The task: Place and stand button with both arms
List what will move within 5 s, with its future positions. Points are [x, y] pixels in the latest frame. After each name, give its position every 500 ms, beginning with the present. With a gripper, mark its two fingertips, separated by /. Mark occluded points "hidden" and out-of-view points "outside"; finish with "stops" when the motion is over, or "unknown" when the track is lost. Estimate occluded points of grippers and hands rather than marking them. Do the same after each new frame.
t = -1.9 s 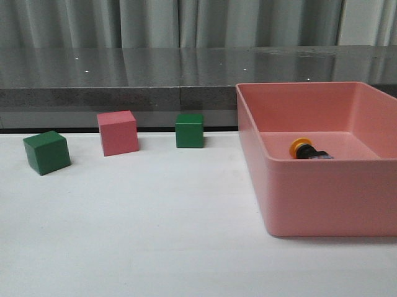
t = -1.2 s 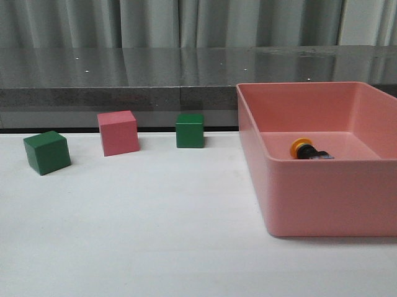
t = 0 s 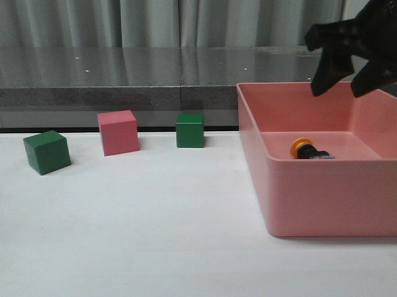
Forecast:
yellow-capped push button: [312, 153] [312, 153] [309, 153] [224, 104] [169, 91] [158, 133] [148, 175] [146, 183] stops
robot's right gripper: [317, 90]/[351, 92] [295, 147]/[332, 145] [302, 164]/[325, 162] [253, 51]/[275, 48] [153, 146]/[164, 130] [149, 187]/[158, 168] [143, 163]/[157, 140] outside outside outside outside

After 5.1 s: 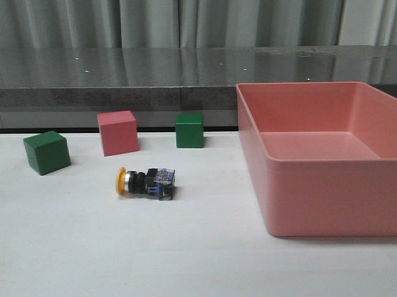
yellow-capped push button: [146, 183] [146, 183] [146, 183] [146, 183] [146, 183] [143, 182] [137, 181] [119, 109] [77, 154] [81, 163] [84, 168]
robot's left gripper: outside outside [99, 109]/[108, 130] [120, 136]/[127, 160] [143, 160]/[147, 190] [146, 172]/[150, 197] [138, 176]/[139, 190] [117, 104]/[111, 120] [79, 139]/[65, 153] [84, 150]/[71, 164] [87, 154]/[73, 170]

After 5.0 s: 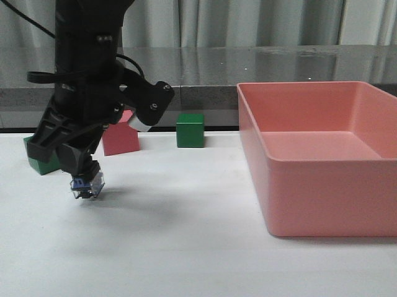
yellow-capped push button: [84, 168] [85, 177] stops
robot's left gripper: [87, 154]/[73, 170] [88, 151]/[63, 178] [50, 106]/[36, 131] outside outside stops

